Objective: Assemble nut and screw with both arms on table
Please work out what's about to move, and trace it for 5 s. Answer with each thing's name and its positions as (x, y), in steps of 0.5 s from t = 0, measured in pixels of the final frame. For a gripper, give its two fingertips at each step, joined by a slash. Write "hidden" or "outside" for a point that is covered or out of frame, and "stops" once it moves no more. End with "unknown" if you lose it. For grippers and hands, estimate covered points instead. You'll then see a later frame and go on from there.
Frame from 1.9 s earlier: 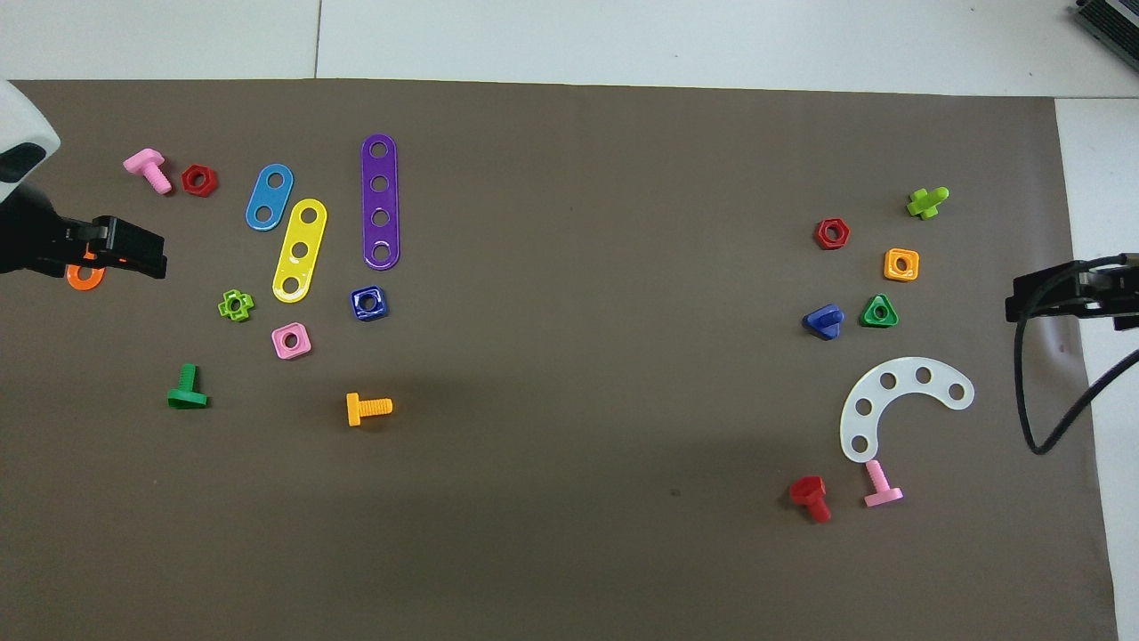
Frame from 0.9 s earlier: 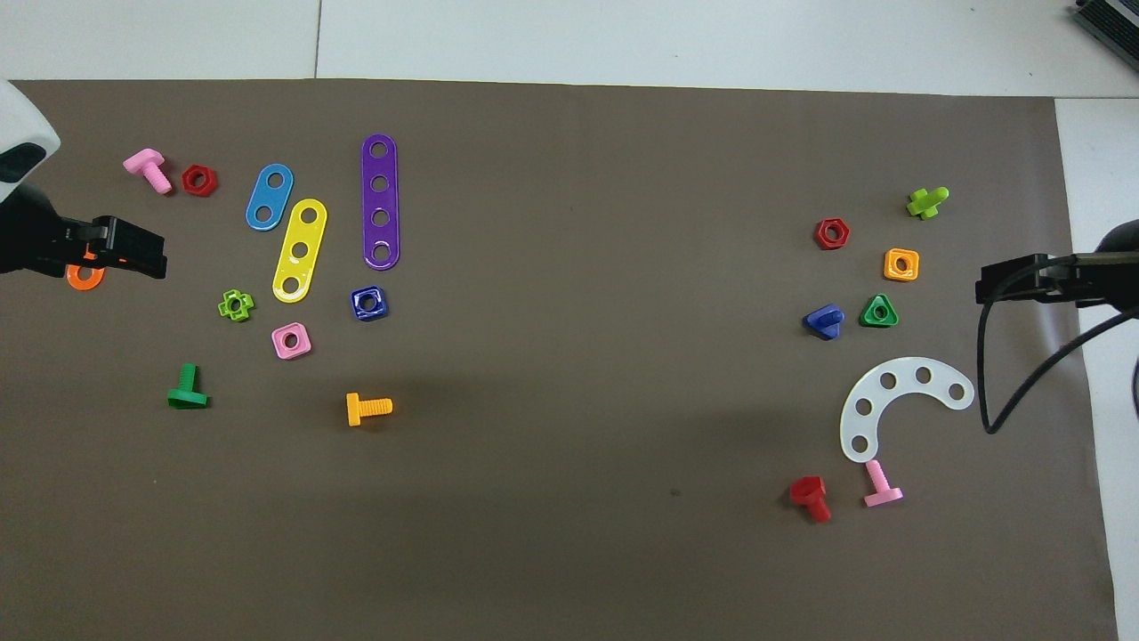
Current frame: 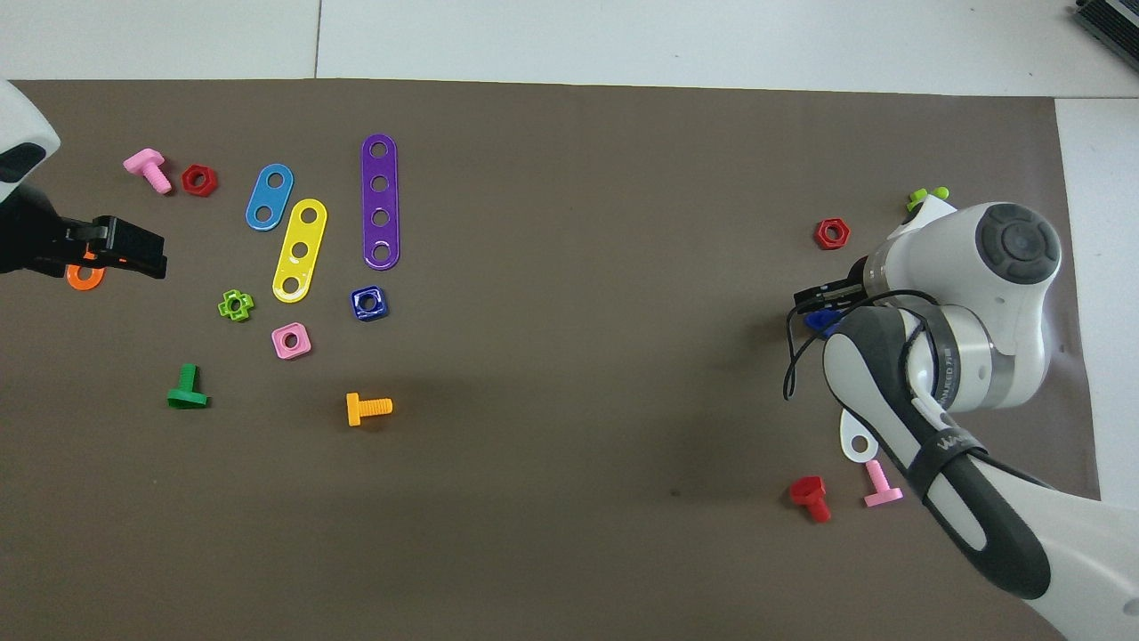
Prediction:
blue triangular-head screw: (822, 322) (822, 322) (824, 324) (824, 324) (818, 303) (718, 279) (612, 283) hidden (562, 306) stops
robot's left gripper: (154, 265)/(57, 264) (154, 265)/(57, 264) (154, 265)/(57, 264) (154, 265)/(57, 264) (154, 265)/(57, 264) (154, 265)/(57, 264) (157, 266)/(61, 265) (161, 290)/(69, 285) (189, 295)/(109, 298) (320, 272)/(248, 286) (366, 280)/(301, 297)
robot's right gripper: (864, 291)/(807, 302) (855, 314)/(822, 321) (848, 311)/(819, 317) (842, 313)/(821, 317) (840, 304)/(828, 306) (741, 258)/(727, 258) (568, 288)/(555, 286) (569, 297)/(557, 296) (606, 277)/(554, 266) (818, 221)/(741, 203) (1025, 248)/(935, 231)

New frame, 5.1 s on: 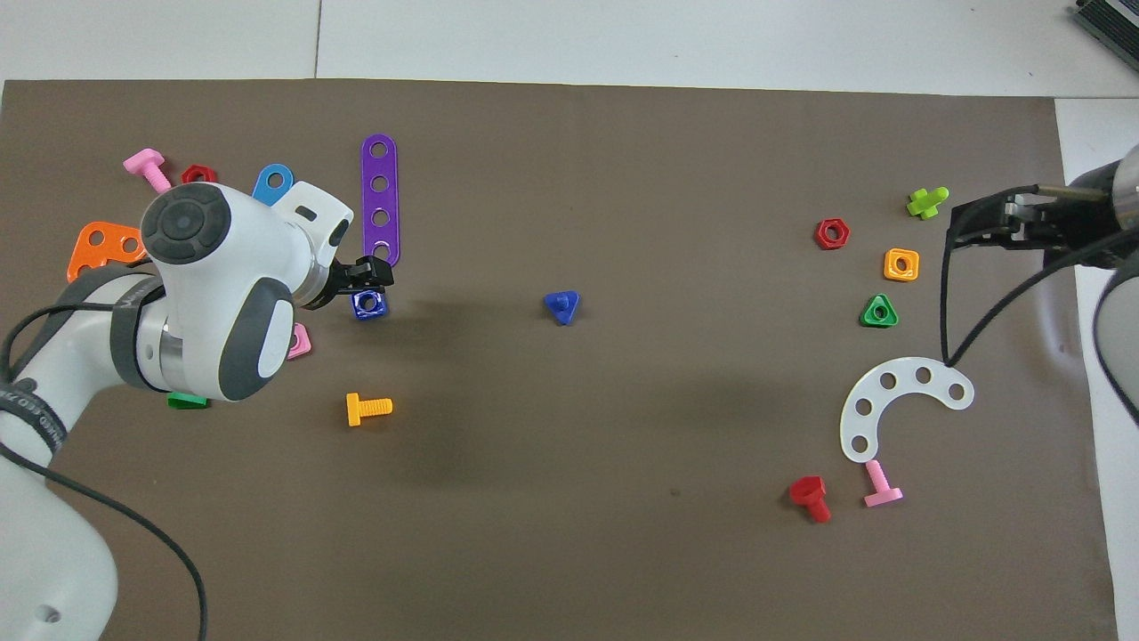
blue square nut: (368, 303) (368, 303) (368, 303) (368, 303) (374, 300) (426, 283) (509, 282) hidden hidden hidden hidden
robot's left gripper: (378, 282)/(315, 298) (389, 289)/(334, 303) (384, 299)/(345, 309) (385, 302)/(355, 309) (386, 300)/(356, 307) (443, 280)/(411, 284) (536, 271)/(504, 273) (565, 288)/(533, 288) (569, 293)/(537, 293) (572, 296)/(539, 296) (577, 301)/(545, 300)
robot's right gripper: (1054, 261)/(961, 245) (1092, 287)/(995, 273) (1084, 303)/(986, 291) stops

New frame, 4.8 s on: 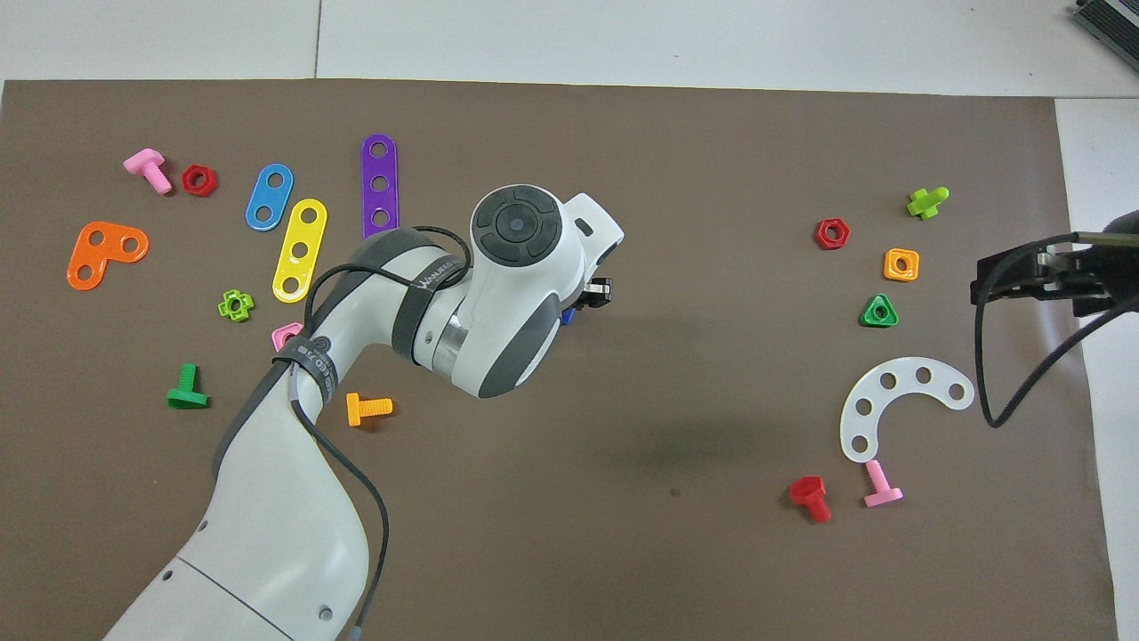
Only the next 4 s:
robot's left gripper: (576, 298)/(544, 298) (577, 301)/(546, 301) (574, 309)/(543, 309) (582, 307)/(536, 306) (523, 233)/(456, 241) (271, 162)/(194, 179) (190, 224)/(98, 230) (174, 262)/(76, 267) (189, 250)/(96, 257)

